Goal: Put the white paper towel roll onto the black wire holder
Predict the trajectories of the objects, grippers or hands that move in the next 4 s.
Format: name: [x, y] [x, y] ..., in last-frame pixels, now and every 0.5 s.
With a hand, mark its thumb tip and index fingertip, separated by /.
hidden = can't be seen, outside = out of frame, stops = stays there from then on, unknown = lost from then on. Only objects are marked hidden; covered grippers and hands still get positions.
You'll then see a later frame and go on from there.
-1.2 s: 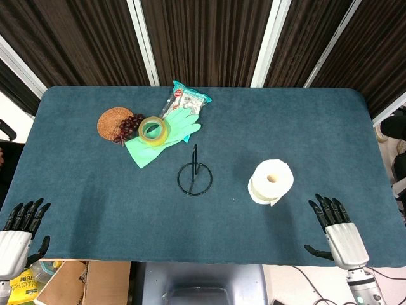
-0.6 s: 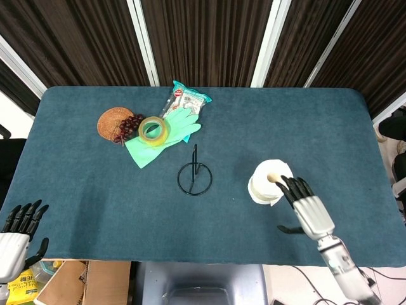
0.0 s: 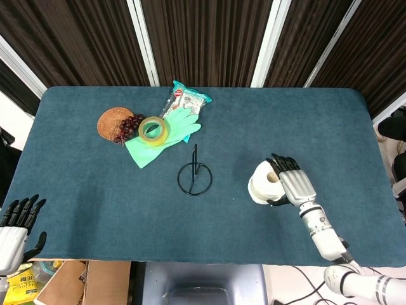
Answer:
white paper towel roll: [270, 182] [270, 182] [261, 173] [246, 161] [218, 144] [203, 146] [200, 149] [199, 160] [198, 174]
left robot hand: [44, 233]/[45, 200] [43, 234]/[43, 201] [44, 236]/[45, 203] [45, 236]/[47, 203] [46, 232]/[48, 200] [49, 228]/[50, 196] [52, 224]/[54, 192] [54, 221]/[56, 190] [56, 219]/[58, 188]
right robot hand: [267, 201]/[266, 159] [266, 200]/[265, 157] [258, 192]/[259, 150] [243, 181]/[248, 135] [216, 167]/[218, 114] [203, 171]/[200, 118] [200, 171]/[198, 122] [209, 174]/[207, 123] [222, 178]/[218, 124]

